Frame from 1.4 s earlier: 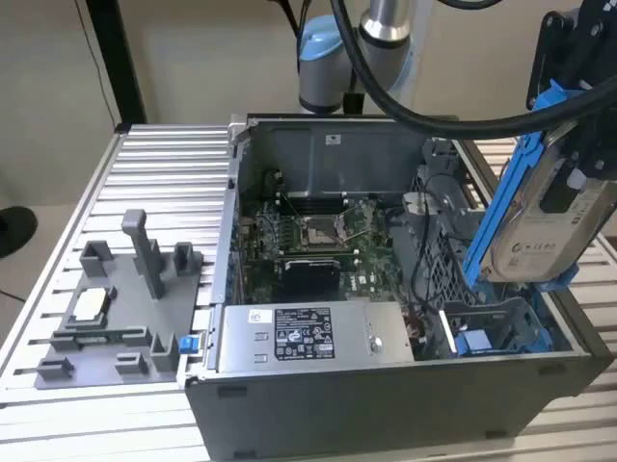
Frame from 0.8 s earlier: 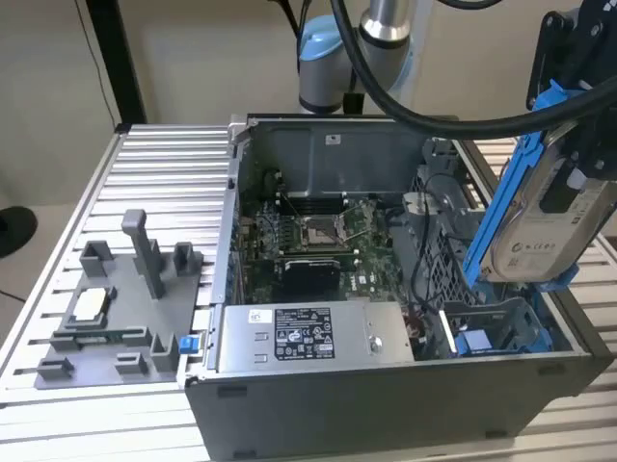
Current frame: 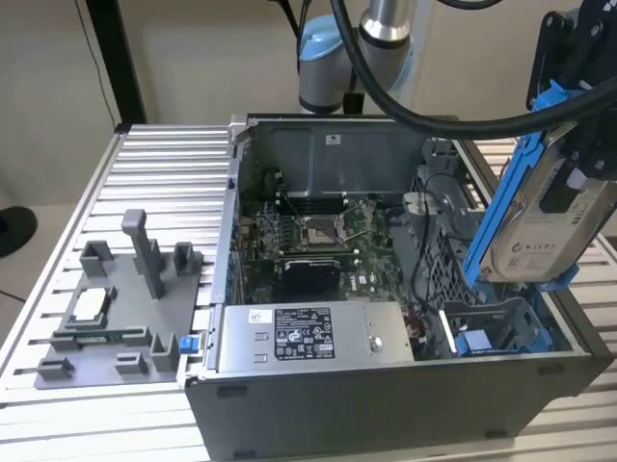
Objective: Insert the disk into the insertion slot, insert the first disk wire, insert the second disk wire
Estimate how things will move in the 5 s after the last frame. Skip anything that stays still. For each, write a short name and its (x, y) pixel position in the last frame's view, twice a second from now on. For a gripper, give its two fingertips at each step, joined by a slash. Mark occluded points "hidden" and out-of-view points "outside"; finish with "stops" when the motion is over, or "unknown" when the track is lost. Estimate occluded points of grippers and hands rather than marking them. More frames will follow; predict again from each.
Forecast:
hard disk in blue caddy: (542, 195) (539, 202) (536, 209) (534, 216) (531, 222) (529, 224) (527, 227) (525, 230) (523, 233) (519, 240) (516, 248)
black two-finger gripper: (552, 208)/(546, 194) (550, 215)/(543, 201) (547, 222)/(540, 208) (544, 229)/(538, 215) (542, 234)/(535, 220) (539, 236)/(533, 223) (537, 239)/(530, 225) (535, 241)/(528, 228) (532, 244)/(525, 230) (528, 251)/(522, 237) (525, 258)/(518, 244)

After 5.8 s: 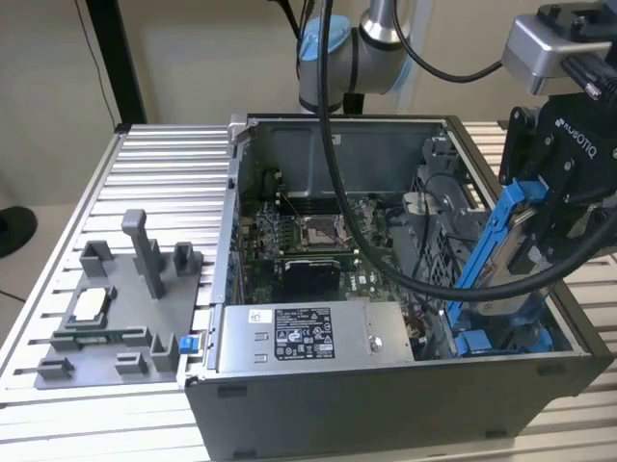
hard disk in blue caddy: (510, 260) (507, 267) (504, 273) (500, 285) (494, 303) (489, 322) (484, 337) stops
black two-finger gripper: (519, 270)/(513, 256) (515, 277)/(509, 263) (511, 284)/(505, 269) (509, 289)/(501, 272) (509, 293)/(495, 268) (508, 297)/(489, 265) (509, 298)/(485, 259) (514, 290)/(489, 247) (513, 284)/(489, 241) (512, 280)/(488, 236) (512, 283)/(491, 237)

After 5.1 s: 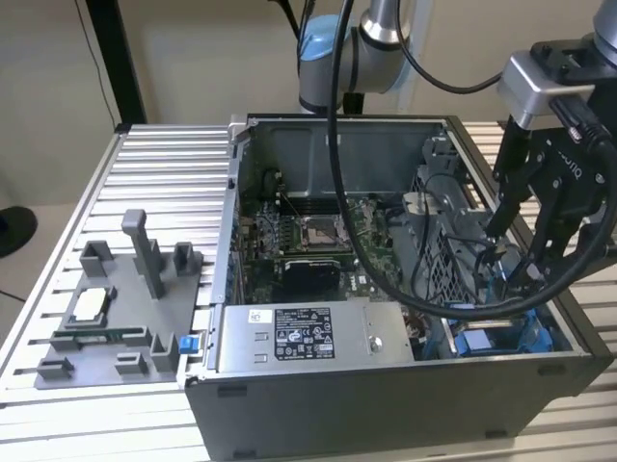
black two-finger gripper: (512, 284)/(492, 237) (506, 278)/(490, 240) (502, 272)/(489, 243) (498, 267)/(488, 245) (494, 262)/(487, 247) (491, 259)/(486, 249) (490, 260)/(485, 250) (489, 261)/(484, 252) (492, 266)/(487, 256) (498, 273)/(493, 264) (503, 280)/(498, 271)

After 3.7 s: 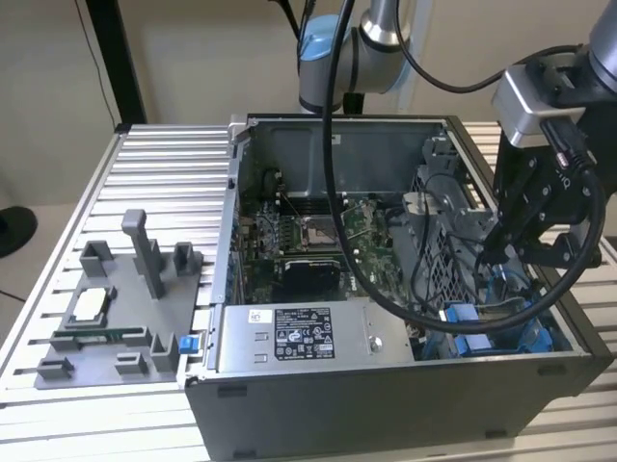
black two-finger gripper: (489, 262)/(484, 252) (494, 269)/(489, 259) (500, 276)/(495, 266) (505, 283)/(501, 273) (511, 290)/(506, 281) (510, 293)/(505, 284) (508, 295)/(503, 285) (506, 297)/(501, 287) stops

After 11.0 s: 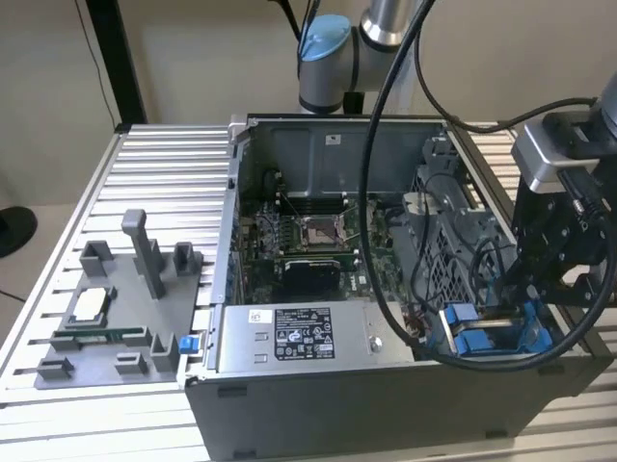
black two-finger gripper: (507, 294)/(502, 284) (508, 292)/(503, 283) (509, 291)/(504, 281) (511, 290)/(506, 280) (516, 290)/(511, 278) (521, 291)/(516, 277) (525, 292)/(521, 276) (531, 291)/(525, 275) (536, 291)/(529, 274) (542, 291)/(533, 273) (548, 291)/(537, 272)

